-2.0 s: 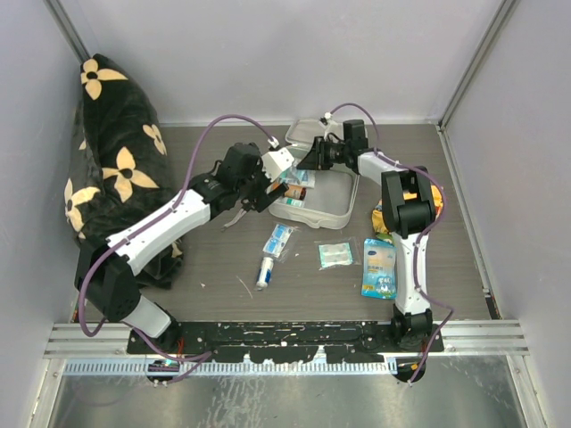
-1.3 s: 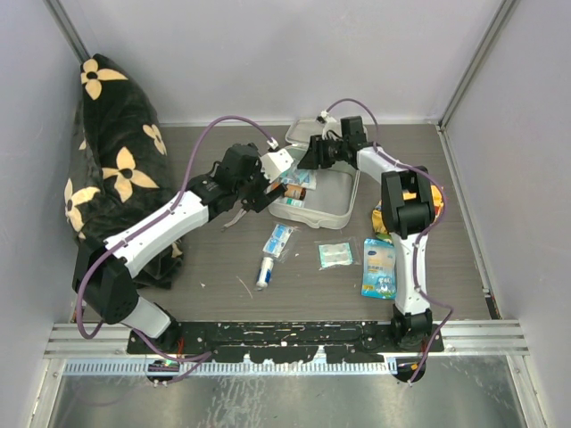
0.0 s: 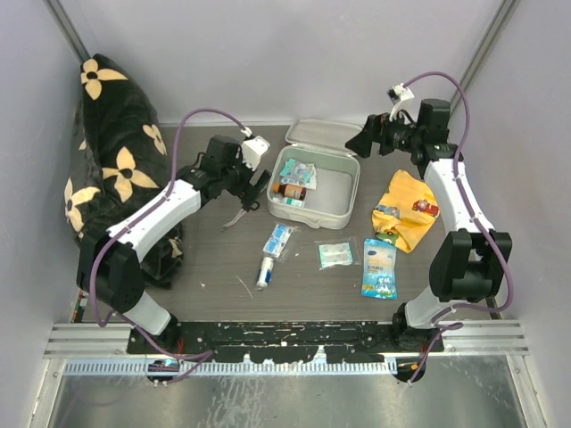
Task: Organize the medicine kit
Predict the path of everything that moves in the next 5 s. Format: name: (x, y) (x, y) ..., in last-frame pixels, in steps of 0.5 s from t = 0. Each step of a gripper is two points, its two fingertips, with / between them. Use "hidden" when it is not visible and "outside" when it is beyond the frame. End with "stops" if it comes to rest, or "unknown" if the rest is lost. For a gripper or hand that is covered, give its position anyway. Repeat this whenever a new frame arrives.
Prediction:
small blue and white packet: (279, 241) (279, 241) (279, 241) (280, 241) (283, 241) (284, 237) (304, 199) (318, 176) (324, 179) (327, 183) (327, 184)
robot's left gripper: (236, 174)/(260, 193) (247, 215)/(264, 231) (262, 229)/(272, 238) (271, 237)/(276, 240) (276, 237)/(276, 238) (276, 231)/(276, 231) (294, 198)/(295, 199) (312, 173)/(312, 173) (321, 181)/(322, 181) (321, 180)/(322, 180) (316, 181)/(326, 183)
robot's right gripper: (347, 144)/(368, 137) (360, 162)/(379, 162) (360, 170)/(381, 165) (360, 174)/(380, 168) (359, 175)/(380, 169) (359, 176)/(379, 170) (359, 176)/(379, 170) (362, 176)/(384, 169) stops

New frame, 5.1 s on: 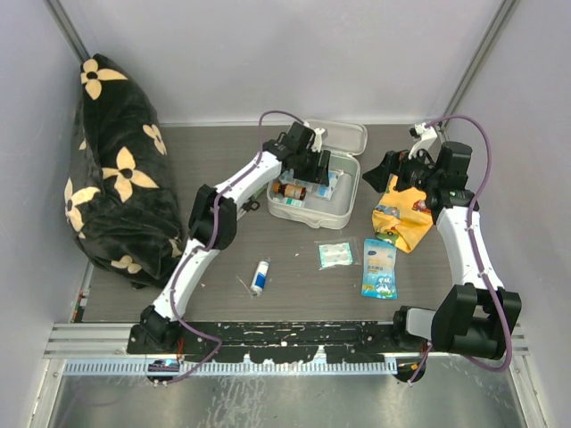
robot's left gripper: (314, 181)/(328, 183) (309, 173)/(326, 180) (277, 172)/(297, 190) (268, 166)/(289, 186) (263, 169)/(285, 189) (259, 172)/(280, 193) (256, 166)/(278, 188) (253, 166)/(276, 188) (252, 166)/(274, 188) (251, 167)/(273, 189) (248, 161)/(271, 183)
robot's right gripper: (364, 175)/(387, 169) (364, 177)/(386, 170) (363, 218)/(382, 206) (351, 251)/(366, 238) (349, 251)/(361, 240) (349, 249)/(355, 243) (348, 248)/(350, 247) (347, 248)/(355, 240) (343, 250)/(351, 242) (345, 251)/(347, 248) (344, 231)/(344, 231)

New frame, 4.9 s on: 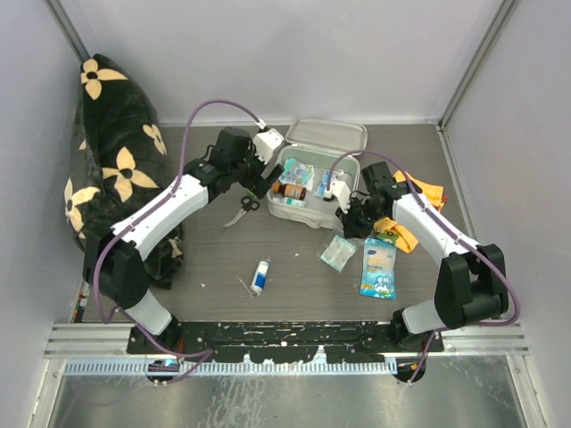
clear teal gauze packet: (338, 251) (327, 207) (317, 167) (321, 170) (328, 173) (330, 177) (328, 180) (327, 181) (332, 184) stops
robot's left gripper: (248, 163)/(271, 184) (245, 160)/(268, 181) (232, 151)/(258, 171) (232, 154)/(258, 173) (233, 155)/(260, 173) (234, 155)/(260, 173) (234, 155)/(260, 173) (232, 153)/(258, 172) (229, 154)/(256, 172) (231, 177)/(255, 197) (240, 213)/(261, 232)
robot's right gripper: (345, 236)/(345, 236) (334, 197)/(334, 197) (327, 159)/(327, 159) (327, 163)/(328, 163) (344, 169)/(344, 168) (347, 176)/(348, 176) (344, 172)/(352, 170) (316, 167)/(324, 163) (319, 180)/(326, 177) (319, 178)/(330, 174) (325, 170)/(344, 160)

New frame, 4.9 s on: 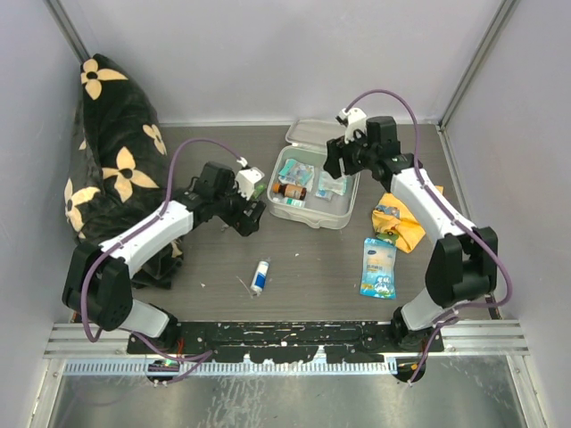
white roll with blue label: (260, 276) (260, 276) (266, 269) (272, 262) (279, 257) (281, 260) (284, 255) hidden hidden hidden hidden
robot's left gripper: (238, 209)/(259, 227) (257, 252)/(273, 271) (261, 270)/(273, 283) (270, 261)/(274, 268) (285, 250)/(287, 260) (277, 250)/(281, 272) (275, 255)/(276, 263) (297, 211)/(297, 218) (315, 197)/(315, 204) (322, 193)/(321, 200) (323, 201)/(322, 209)
robot's right gripper: (324, 168)/(343, 159) (334, 188)/(354, 178) (343, 189)/(364, 180) (348, 185)/(369, 177) (351, 184)/(373, 177) (352, 184)/(374, 177) (353, 184)/(374, 176) (360, 178)/(382, 172) (374, 174)/(396, 171) stops

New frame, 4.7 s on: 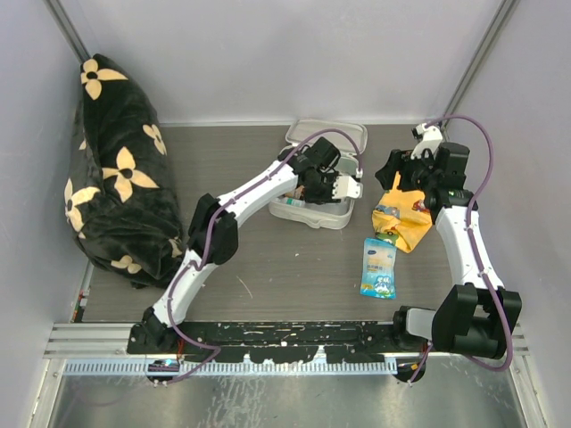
small green box: hidden hidden hidden hidden (257, 188) (257, 188) (257, 188) (257, 188) (257, 188) (256, 183) (254, 173)
robot's left gripper: (323, 196)/(322, 204) (325, 202)/(323, 212) (327, 199)/(325, 213) (326, 195)/(323, 212) (298, 166)/(304, 188) (242, 153)/(264, 169) (234, 165)/(256, 178) (241, 183)/(261, 193) (250, 187)/(262, 194) (251, 188)/(258, 192) (247, 171)/(253, 176)

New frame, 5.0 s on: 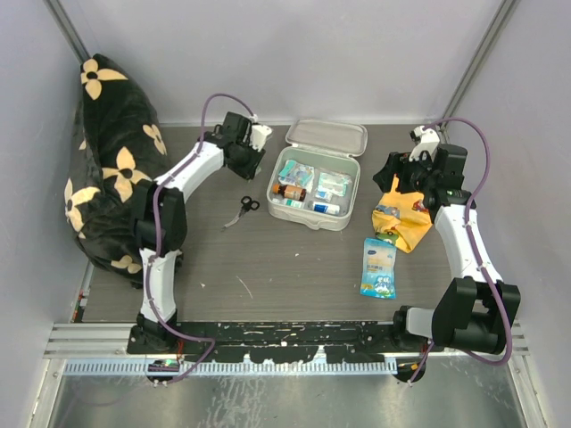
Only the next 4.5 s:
small green box: (254, 173) hidden hidden hidden hidden hidden (335, 200) stops
robot's left gripper: (247, 172)/(253, 176) (271, 160)/(276, 165) (310, 169)/(313, 177) (325, 184)/(326, 192) (333, 193)/(333, 200) (335, 191)/(335, 207) (331, 187)/(331, 209) (328, 162)/(333, 192) (277, 166)/(289, 194) (228, 180)/(248, 202)
robot's right gripper: (375, 177)/(397, 175) (375, 177)/(397, 175) (376, 177)/(398, 174) (380, 177)/(403, 174) (382, 176)/(405, 174) (383, 176)/(407, 174) (385, 176)/(409, 174) (384, 176)/(410, 174) stops

